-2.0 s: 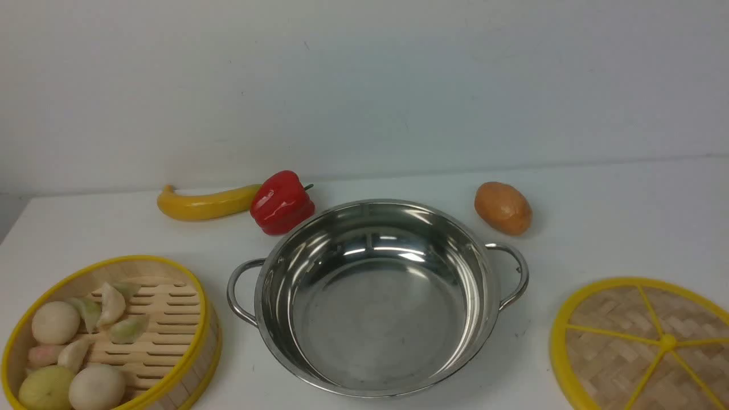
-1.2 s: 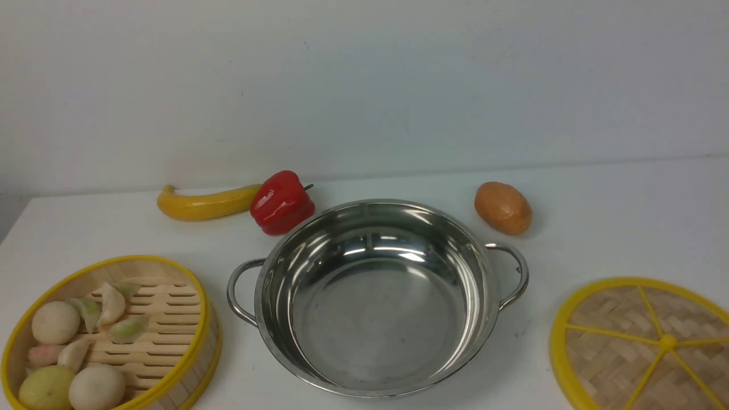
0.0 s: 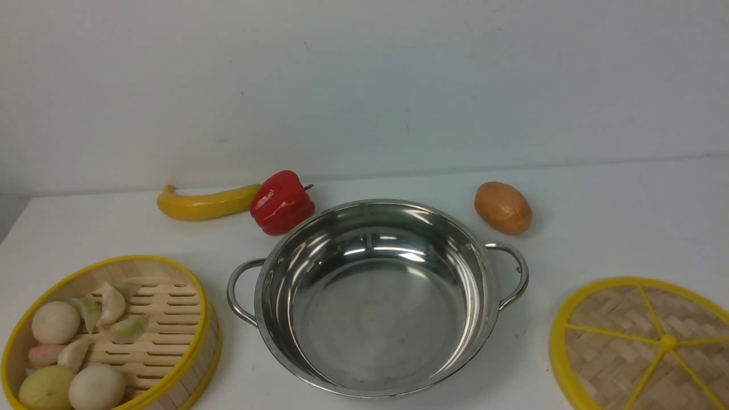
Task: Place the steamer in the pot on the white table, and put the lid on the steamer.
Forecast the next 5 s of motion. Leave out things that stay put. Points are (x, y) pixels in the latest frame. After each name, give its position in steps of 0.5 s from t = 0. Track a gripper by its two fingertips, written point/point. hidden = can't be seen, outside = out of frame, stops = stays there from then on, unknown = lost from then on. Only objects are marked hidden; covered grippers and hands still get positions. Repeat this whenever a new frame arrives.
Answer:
robot's left gripper: outside outside outside/(35, 404) (15, 400)/(39, 391) outside/(89, 409) (60, 394)/(106, 396) (82, 352)/(123, 351) (138, 310)/(171, 309) (178, 317)/(208, 320) (184, 321)/(214, 323) (188, 316)/(218, 317)

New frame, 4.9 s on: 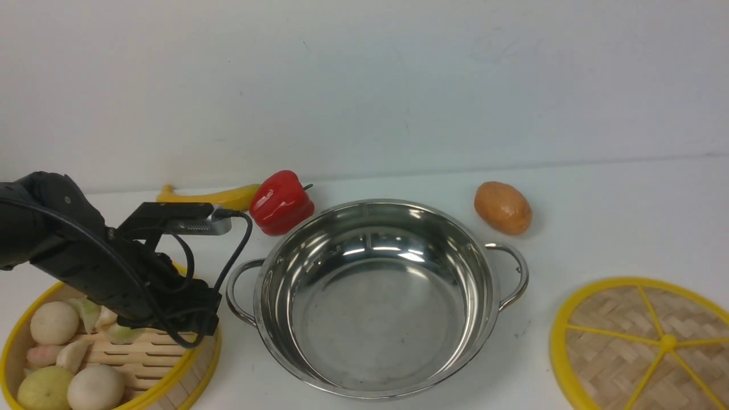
bamboo steamer with food: (112, 342) (112, 342) (112, 342) (115, 338) (116, 334) (107, 337) (99, 340) (98, 306) (133, 249) (229, 217) (321, 257)
robot's left gripper: (188, 318)/(217, 319) (192, 327)/(221, 328) (213, 330)/(241, 332) (212, 331)/(233, 334) (220, 331)/(223, 331) (209, 336)/(211, 336) (193, 344)/(195, 345) (172, 308)/(175, 308) (229, 246)/(232, 247) (326, 234)/(328, 235) (412, 296)/(415, 298)

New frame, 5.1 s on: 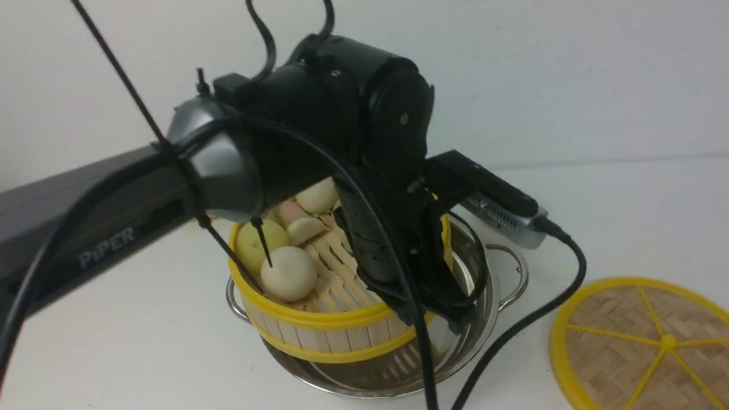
bamboo steamer with food: (339, 268) (353, 284) (371, 280) (378, 289) (377, 295) (382, 300) stops
robot's left gripper: (423, 311)/(426, 314) (435, 330)/(437, 333) (450, 325)/(452, 327) (453, 342)/(455, 344) (452, 344)/(454, 347) (435, 334)/(457, 358) (446, 232)/(476, 258) (445, 141)/(482, 167) (378, 103)/(419, 129) (69, 147)/(121, 152) (13, 381)/(62, 377)

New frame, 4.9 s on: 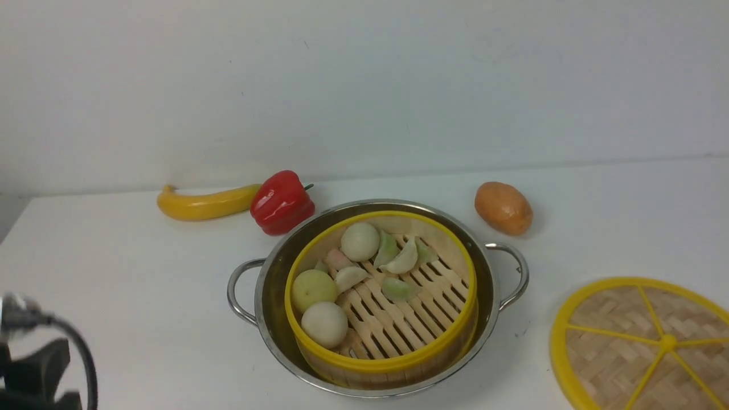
robot's left gripper: (15, 349)/(64, 346) outside outside outside stops
robot's right gripper: outside outside outside outside outside outside outside outside outside (696, 317)/(727, 305) (659, 337)/(688, 328)

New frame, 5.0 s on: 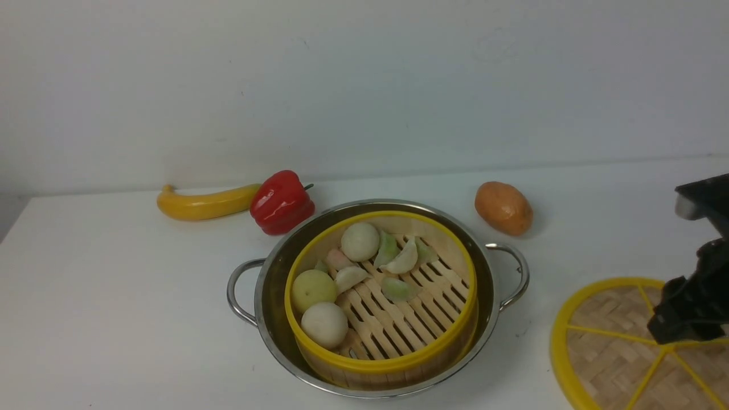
yellow-rimmed woven lid: (661, 355) (661, 355) (661, 355) (661, 355) (662, 354) (672, 311) (576, 238) (465, 228) (400, 257) (391, 267) (385, 276)
robot's right gripper: (659, 337)/(688, 328) (661, 339)/(687, 330) (661, 349)/(687, 340) (657, 355)/(683, 346) (666, 355)/(677, 351) (683, 303)/(694, 299) (616, 193)/(627, 188) (458, 208)/(467, 200) (396, 234)/(404, 224) (394, 243)/(401, 234) (386, 256)/(394, 248)

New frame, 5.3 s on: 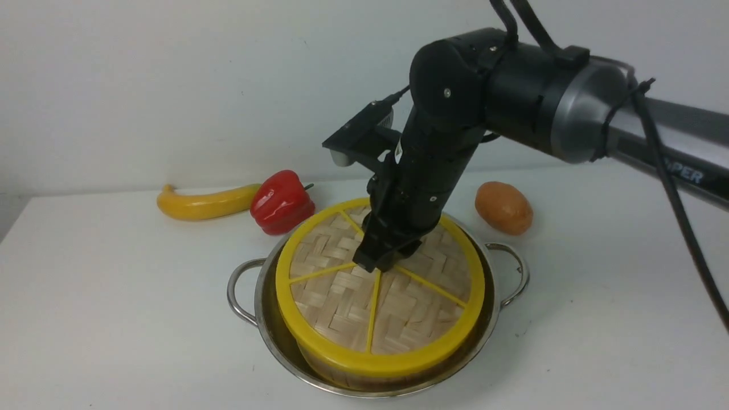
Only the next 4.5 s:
yellow-rimmed woven lid: (380, 286) (368, 268) (375, 265) (382, 262) (381, 281) stops
robot's right gripper: (378, 261)/(386, 252) (370, 242)/(377, 233) (372, 233)/(380, 225) (385, 233)/(394, 224) (383, 258)/(391, 249) (380, 260)/(388, 251) (373, 260)/(380, 252) stops

